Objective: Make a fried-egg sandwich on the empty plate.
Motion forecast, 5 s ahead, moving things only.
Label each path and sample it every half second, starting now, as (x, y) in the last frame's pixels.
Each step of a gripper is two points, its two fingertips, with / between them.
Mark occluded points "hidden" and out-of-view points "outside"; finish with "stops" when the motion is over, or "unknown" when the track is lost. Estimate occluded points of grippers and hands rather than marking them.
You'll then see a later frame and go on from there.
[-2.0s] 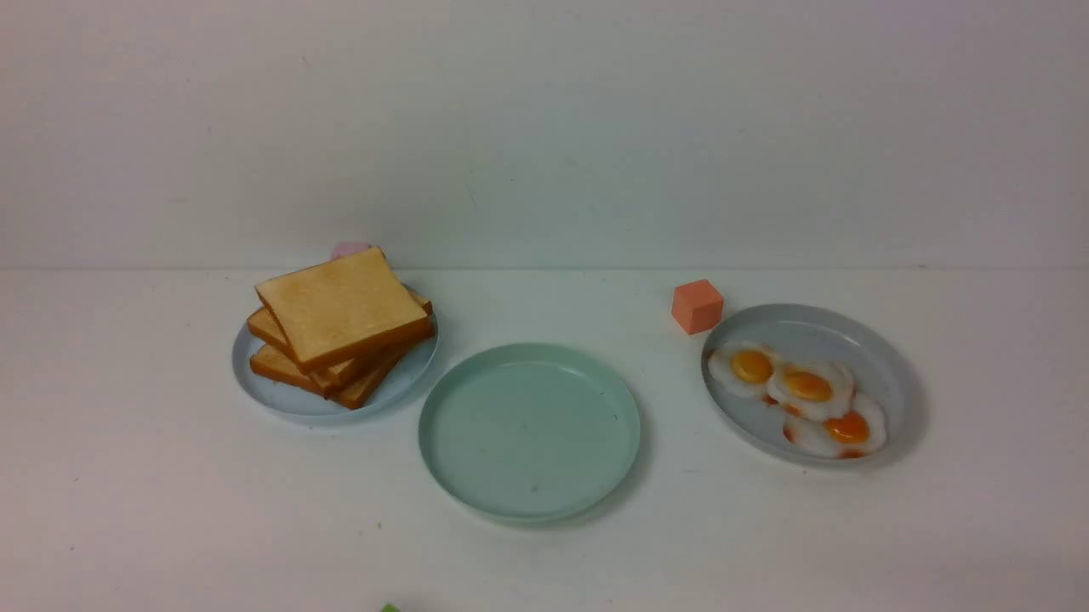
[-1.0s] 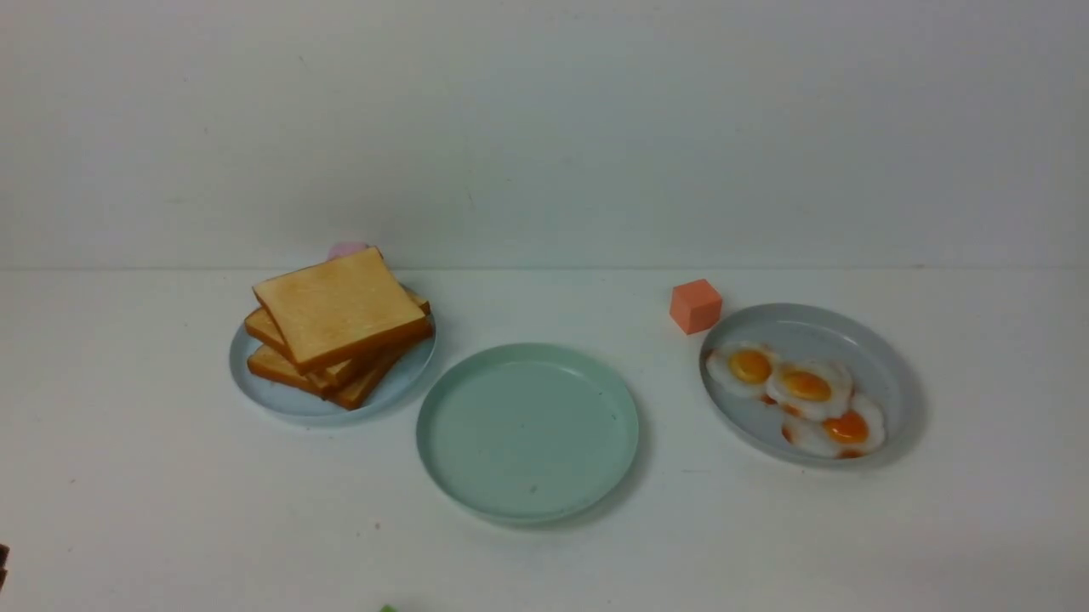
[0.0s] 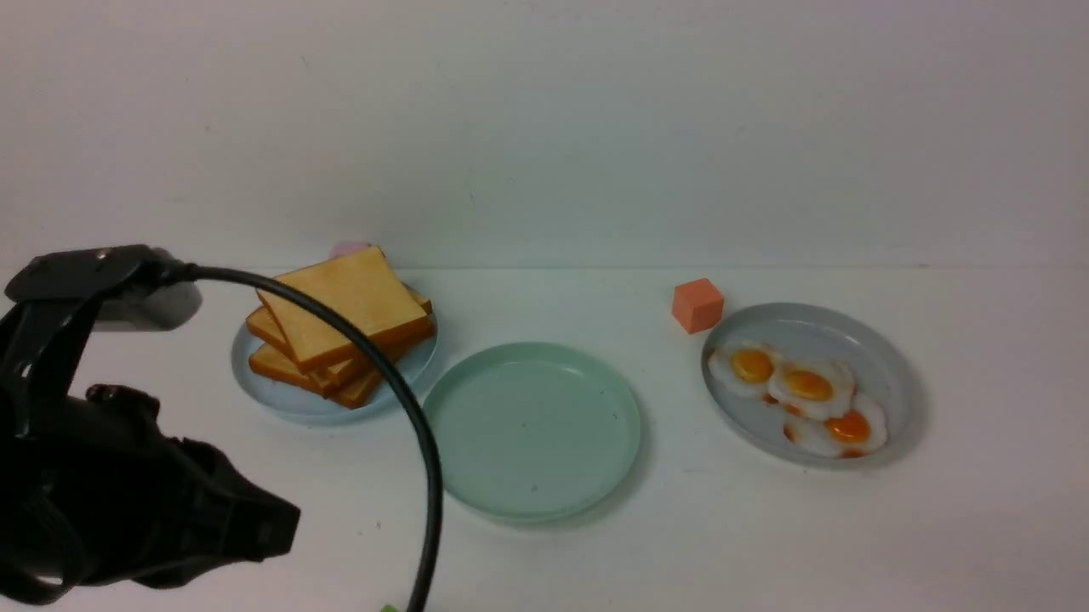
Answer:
toast slice: (342, 308) (342, 308) (342, 308) (342, 308) (342, 308) (342, 308) (340, 307) (384, 309) (512, 351) (517, 388) (516, 393)
robot's left gripper: (283, 531)/(283, 531) (372, 382)/(372, 382) (383, 307)/(385, 308) (403, 304)/(434, 333) (393, 285)/(433, 325) (375, 298)/(414, 350) (386, 314)/(402, 334) (379, 265)/(390, 275) (553, 336)/(562, 347) (564, 379)/(571, 390) (556, 370)/(578, 405)

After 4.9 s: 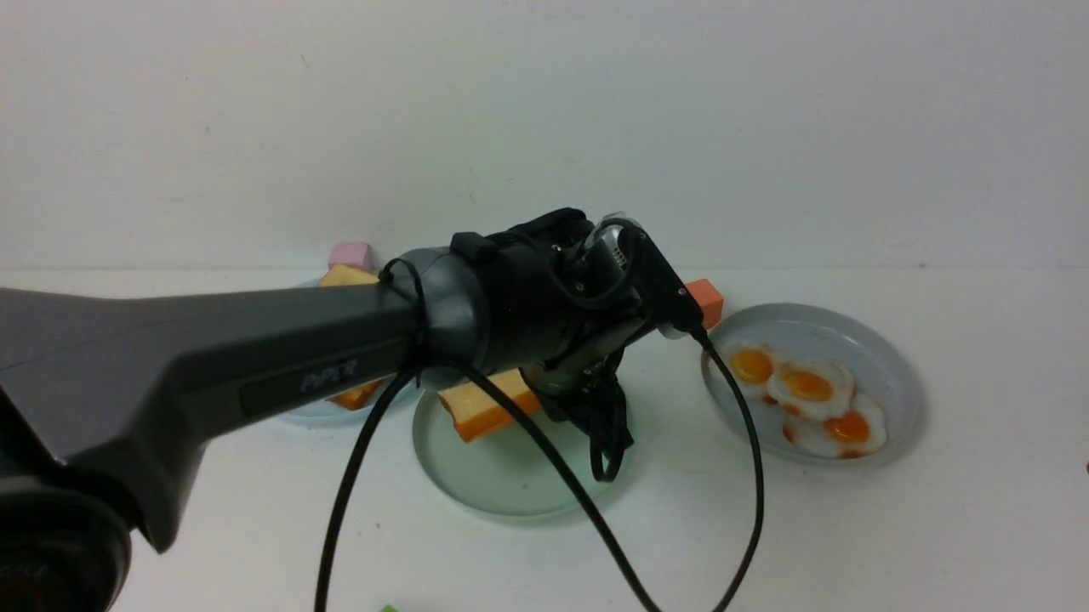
toast slice: (516, 388) (520, 414) (524, 435) (524, 435) (524, 435) (524, 435) (524, 435) (524, 435) (524, 435) (524, 435) (527, 426)
fried egg: (810, 388) (810, 388) (810, 388) (810, 388) (810, 388) (810, 386) (825, 379) (839, 354) (643, 359) (562, 382) (543, 407)
robot's left gripper: (562, 374)/(576, 396) (550, 358)/(598, 411) (419, 288)/(419, 288) (137, 484)/(137, 484) (127, 466)/(127, 466) (136, 503)/(136, 503) (139, 506)/(139, 506) (139, 509)/(139, 509) (130, 498)/(130, 498) stops
robot's right gripper: outside outside (932, 445)/(943, 435) (838, 406)/(864, 391) (772, 427)/(828, 378) (771, 434)/(815, 388) (800, 402)/(811, 390) (830, 351)/(838, 343) (665, 324)/(674, 313) (543, 383)/(551, 372) (536, 401)/(543, 390)

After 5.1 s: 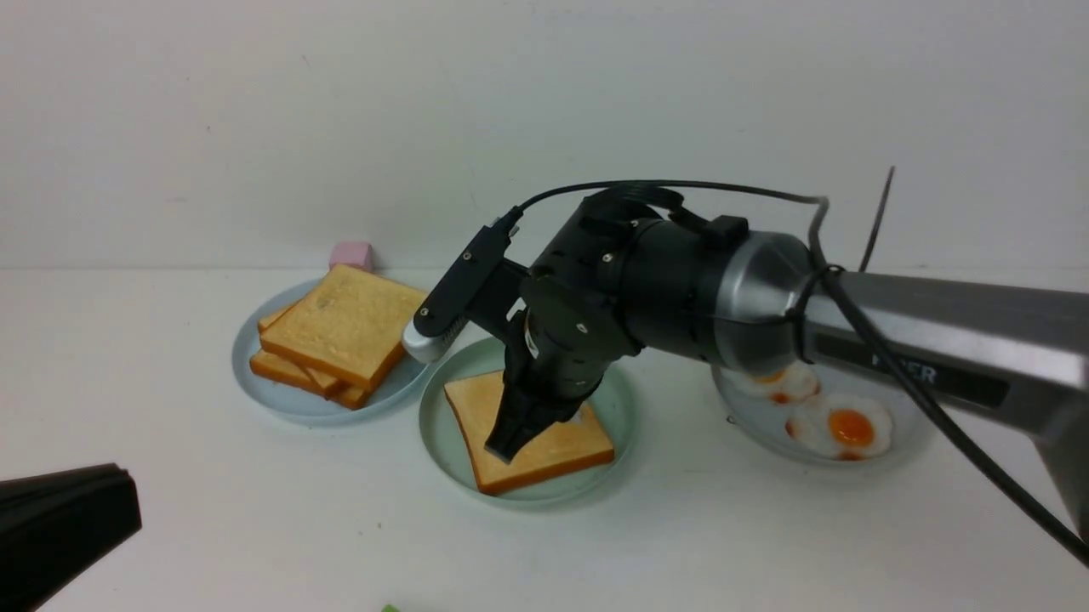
toast slice: (351, 326) (351, 326) (351, 326) (351, 326) (351, 326) (351, 326) (344, 296) (337, 266) (397, 308) (474, 369) (506, 396)
fried egg: (541, 411) (528, 431) stops
robot's left gripper: (128, 496)/(128, 496) (130, 505)/(130, 505) (247, 537)/(247, 537) (337, 344)/(337, 344) (368, 308)/(392, 319) (358, 328)/(410, 367) (370, 342)/(395, 364) (360, 285)/(370, 294) (509, 362)/(516, 374) (518, 412)/(523, 425) (519, 433)/(523, 446)
robot's right gripper: (534, 401)/(541, 390) (467, 418)/(513, 363) (611, 320)/(639, 295) (960, 412)/(963, 410) outside outside outside outside outside outside outside

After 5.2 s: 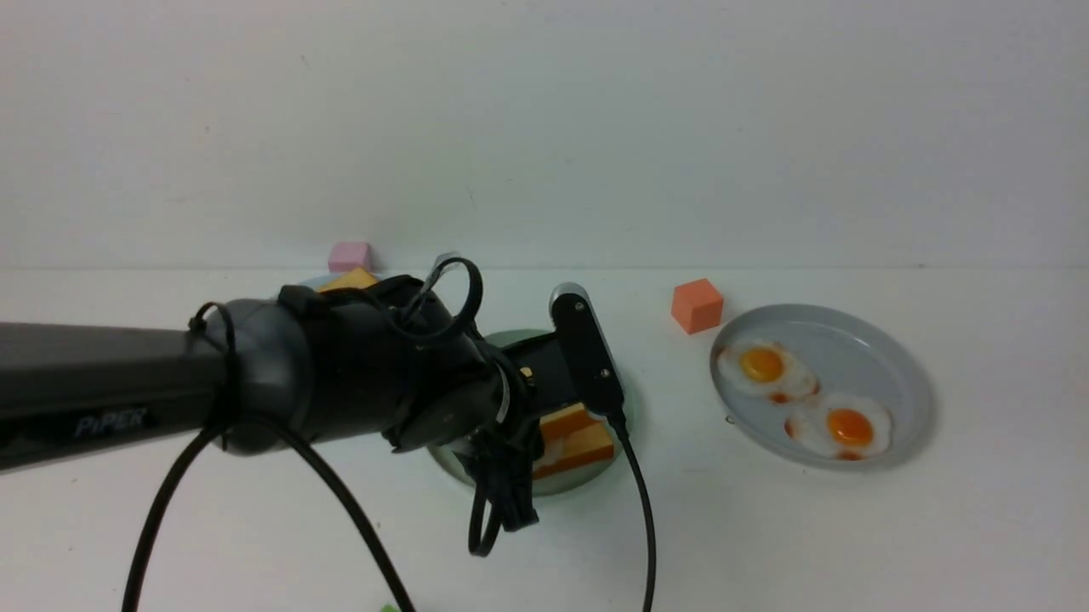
robot's left gripper: (517, 429)/(524, 451) (503, 393)/(529, 463) (493, 240)/(494, 240) (167, 545)/(167, 545) outside outside outside outside outside outside outside

